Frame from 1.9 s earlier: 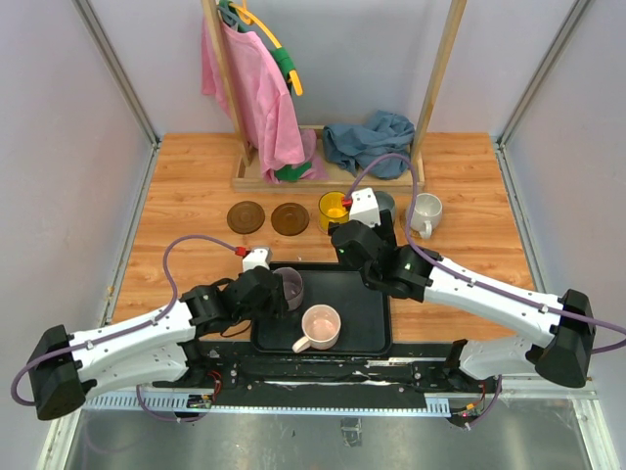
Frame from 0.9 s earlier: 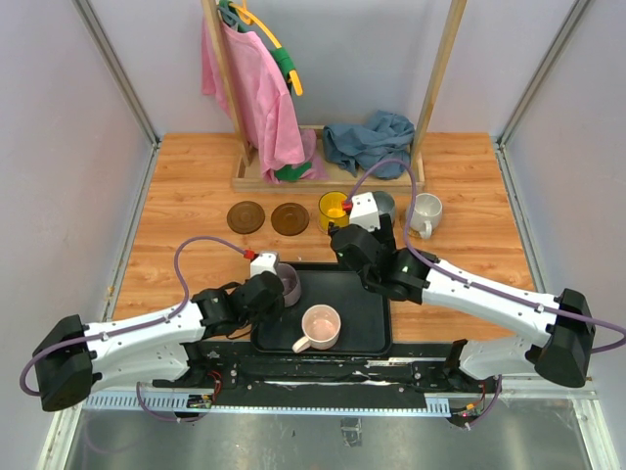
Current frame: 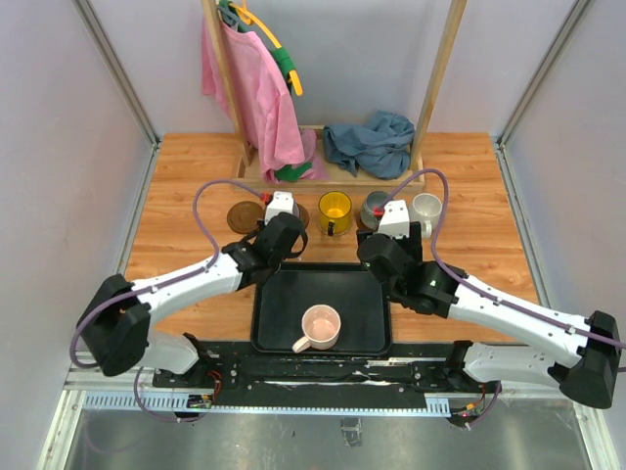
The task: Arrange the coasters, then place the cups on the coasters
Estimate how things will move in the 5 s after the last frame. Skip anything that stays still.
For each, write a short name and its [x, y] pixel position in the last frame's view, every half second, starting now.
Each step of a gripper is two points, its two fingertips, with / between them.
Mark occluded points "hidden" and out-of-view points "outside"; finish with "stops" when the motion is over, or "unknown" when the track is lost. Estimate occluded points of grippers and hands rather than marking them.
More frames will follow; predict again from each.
robot's left gripper: [278, 238]/[283, 238] [282, 224]/[287, 224] [282, 226]/[287, 227] [287, 226]/[291, 226] [285, 225]/[290, 225] [285, 224]/[291, 224] [282, 223]/[293, 223] [268, 216]/[290, 215] [267, 262]/[291, 269] [287, 307]/[310, 319] [286, 329]/[310, 341]
robot's right gripper: [370, 243]/[402, 239] [377, 240]/[409, 237] [375, 242]/[406, 238] [372, 245]/[403, 240] [370, 246]/[401, 241] [369, 247]/[400, 242] [368, 248]/[399, 243] [368, 248]/[399, 243] [375, 245]/[406, 243] [375, 252]/[405, 250] [377, 253]/[407, 252]

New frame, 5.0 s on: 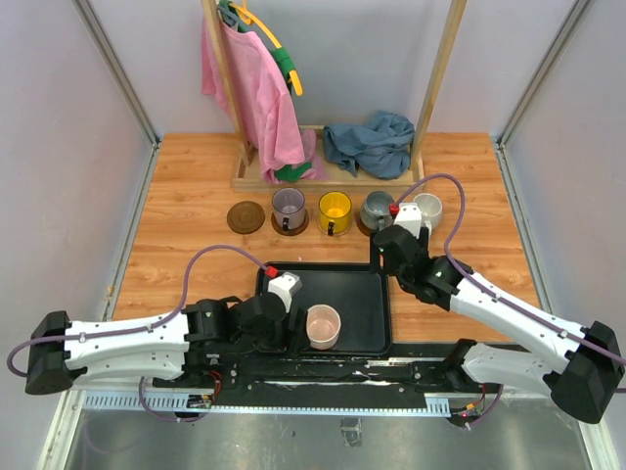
pale pink mug: [320, 327] [320, 327] [321, 324] [317, 312] [299, 290] [263, 253] [237, 222] [241, 207] stops
robot's left gripper: [286, 329]/[309, 342] [291, 332]/[309, 343] [296, 333]/[307, 340] [302, 334]/[305, 336] [291, 315]/[294, 317] [255, 280]/[259, 280] [236, 251]/[240, 251] [240, 230]/[244, 230] stops

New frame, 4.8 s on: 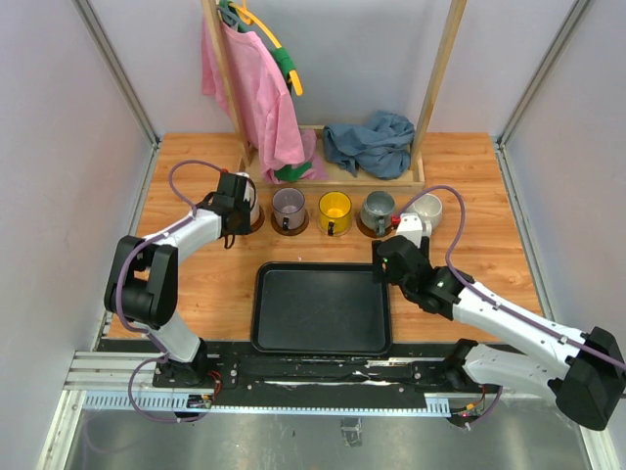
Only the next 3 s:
robot's left gripper: [241, 229]/[244, 229] [241, 229]/[245, 229] [237, 227]/[245, 226] [234, 227]/[242, 227] [220, 213]/[252, 210] [211, 215]/[244, 209] [195, 236]/[227, 225]
robot's right gripper: [378, 263]/[408, 261] [377, 265]/[406, 262] [377, 265]/[405, 262] [376, 266]/[405, 263] [382, 260]/[414, 258] [432, 239]/[470, 251] [462, 250]/[499, 269]

